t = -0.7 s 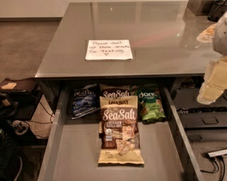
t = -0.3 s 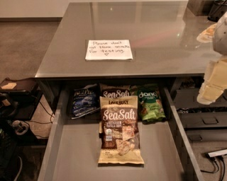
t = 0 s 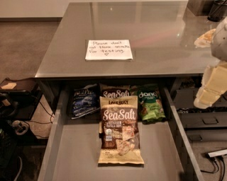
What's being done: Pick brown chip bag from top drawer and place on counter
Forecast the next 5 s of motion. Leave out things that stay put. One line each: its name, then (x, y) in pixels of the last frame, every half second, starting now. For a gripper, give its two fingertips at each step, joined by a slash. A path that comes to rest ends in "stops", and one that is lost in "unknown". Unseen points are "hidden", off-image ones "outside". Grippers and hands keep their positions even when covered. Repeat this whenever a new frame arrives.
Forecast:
robot gripper: (199, 106)/(195, 43) (172, 126)/(174, 67) (149, 142)/(154, 88) (137, 145)/(146, 95) (129, 145)/(141, 98) (124, 143)/(137, 99) (119, 141)/(133, 100) (121, 137)/(136, 101) (122, 135)/(137, 101) (123, 135)/(138, 102) (123, 136)/(138, 104)

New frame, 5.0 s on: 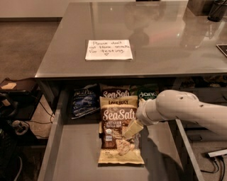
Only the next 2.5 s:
brown Sea Salt chip bag: (120, 130) (117, 133) (113, 139) (111, 141) (111, 142) (111, 140)
robot gripper: (123, 136)/(138, 104) (116, 136)/(131, 106) (109, 133)/(120, 110) (109, 126)/(115, 115) (111, 121)/(113, 117) (113, 117)/(116, 114)

